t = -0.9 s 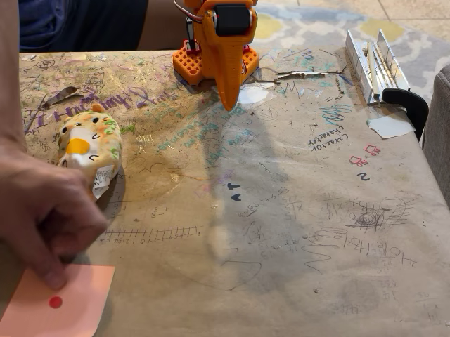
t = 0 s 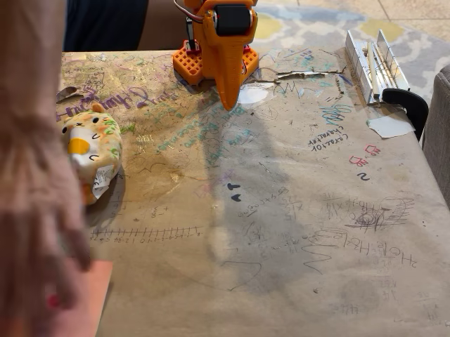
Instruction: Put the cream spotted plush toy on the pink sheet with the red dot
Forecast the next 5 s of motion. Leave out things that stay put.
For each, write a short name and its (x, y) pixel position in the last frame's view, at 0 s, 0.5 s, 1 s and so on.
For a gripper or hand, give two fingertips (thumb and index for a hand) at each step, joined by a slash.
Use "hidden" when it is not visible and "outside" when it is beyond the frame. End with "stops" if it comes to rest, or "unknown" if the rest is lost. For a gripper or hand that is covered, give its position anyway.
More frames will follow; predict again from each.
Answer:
cream spotted plush toy: (89, 154) (89, 154) (89, 154) (89, 154) (89, 154) (89, 154) (87, 154) (78, 152) (68, 151) (70, 143) hidden
orange robot gripper: (229, 110)/(229, 105) (229, 110)/(229, 105) (225, 110)/(225, 105) (199, 107)/(200, 103) (97, 100)/(103, 95) (91, 120)/(103, 111) (98, 133)/(113, 115) (83, 140)/(96, 122) (68, 147)/(79, 130) (65, 144)/(75, 127) outside
human hand on the left: (85, 267)/(68, 305) (55, 14)/(37, 19) outside outside outside outside outside outside outside outside outside

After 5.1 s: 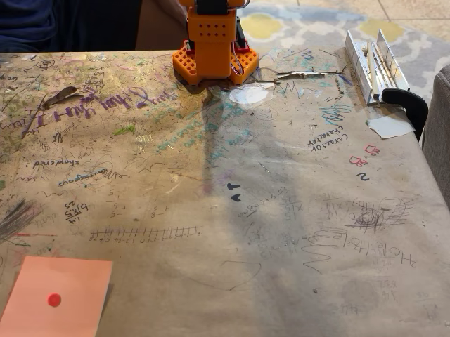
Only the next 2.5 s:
orange robot gripper: outside outside (77, 51)/(84, 46) (137, 89)/(142, 86) (144, 91)/(150, 86) (141, 93)/(147, 86)

